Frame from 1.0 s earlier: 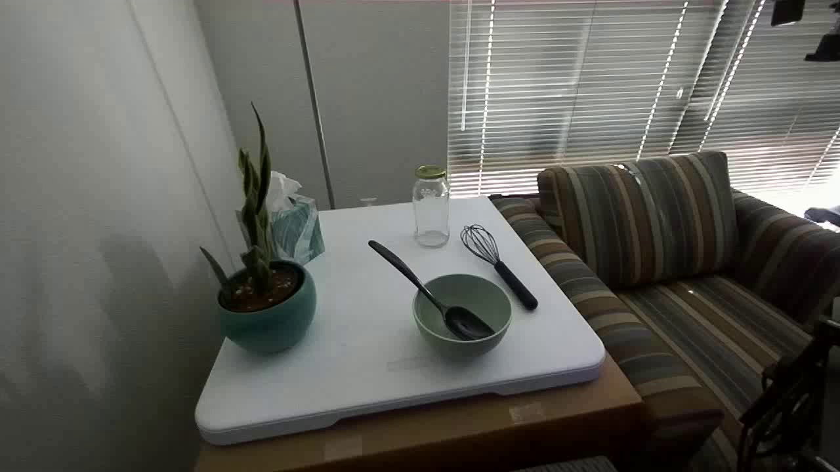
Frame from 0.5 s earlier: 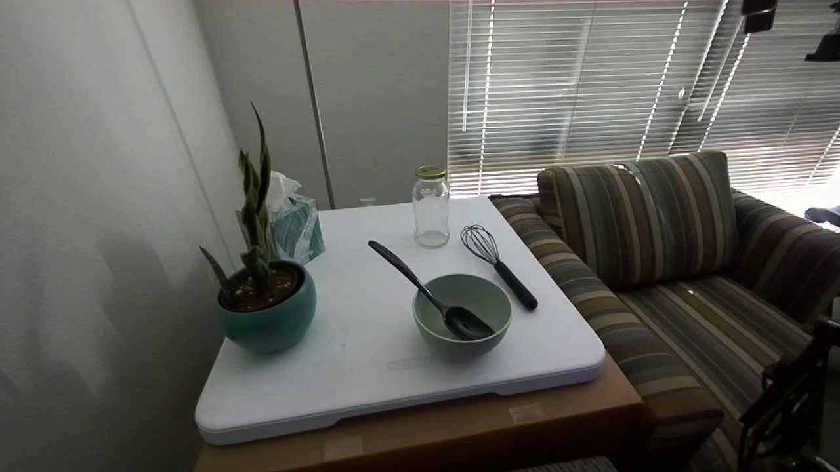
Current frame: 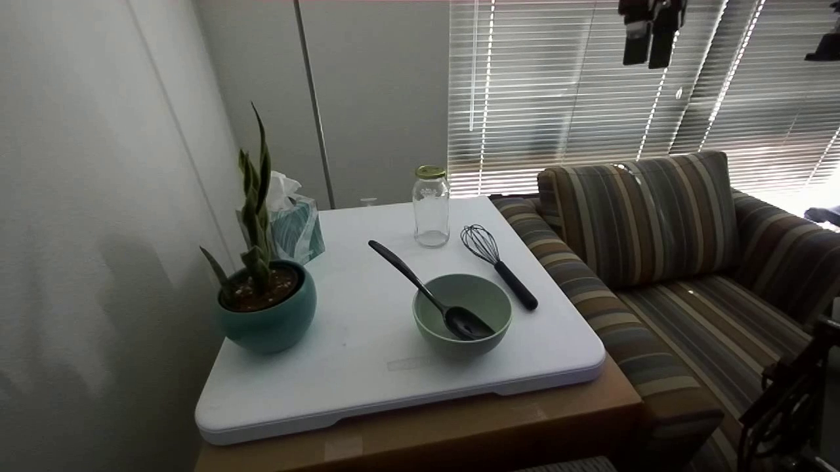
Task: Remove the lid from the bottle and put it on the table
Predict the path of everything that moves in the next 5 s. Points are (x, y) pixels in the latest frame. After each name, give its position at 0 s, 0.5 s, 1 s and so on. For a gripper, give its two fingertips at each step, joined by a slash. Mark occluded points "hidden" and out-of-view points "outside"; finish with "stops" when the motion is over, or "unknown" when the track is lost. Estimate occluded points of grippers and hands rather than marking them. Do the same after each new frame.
gripper: (655, 65)/(635, 62) (611, 65)/(581, 61) (607, 62)/(579, 60) (565, 41)/(541, 52) (519, 50)/(492, 61) (490, 71)/(454, 79) (479, 94)/(438, 99) (466, 85)/(426, 85) (463, 112)/(423, 111) (456, 145)/(417, 145) (454, 169)/(415, 169)

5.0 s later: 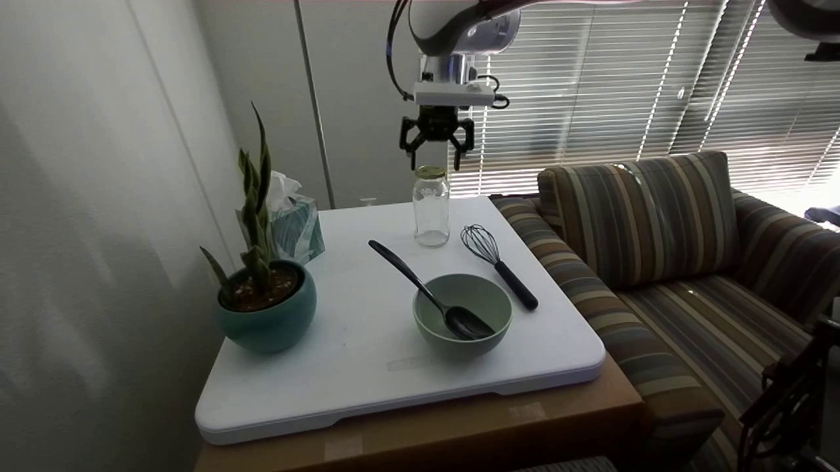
gold jar lid: (430, 172) (430, 172) (430, 172) (431, 172) (425, 170) (423, 197) (422, 223) (419, 249) (406, 265) (400, 265) (399, 265)
gripper: (454, 169)/(415, 169) (452, 170)/(413, 170) (451, 175)/(415, 176) (446, 177)/(417, 178) (441, 175)/(411, 177) (435, 165)/(405, 168) (427, 195)/(396, 200) (436, 250)/(408, 262) (419, 266)/(390, 276) (417, 262)/(384, 270) (421, 238)/(380, 247)

